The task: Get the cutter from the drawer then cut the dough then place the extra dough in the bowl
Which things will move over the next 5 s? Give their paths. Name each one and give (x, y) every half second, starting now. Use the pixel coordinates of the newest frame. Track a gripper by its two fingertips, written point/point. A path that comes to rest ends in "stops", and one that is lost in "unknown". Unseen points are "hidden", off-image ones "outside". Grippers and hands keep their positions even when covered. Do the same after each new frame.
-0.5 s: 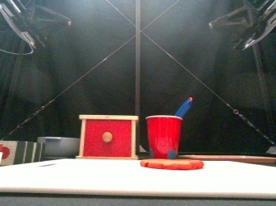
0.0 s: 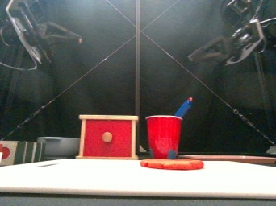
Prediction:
left gripper: (81, 40)/(80, 42) (93, 74)/(93, 75) (106, 108)/(105, 109) (105, 117)/(103, 119) (107, 124)/(100, 134) (112, 127)/(102, 143) (113, 130)/(101, 148) (115, 135)/(109, 145) (114, 135)/(107, 145) (113, 136)/(106, 146) (112, 136)/(105, 147)
right gripper: (188, 56)/(190, 60) (144, 85)/(145, 88) (99, 114)/(100, 115) stops

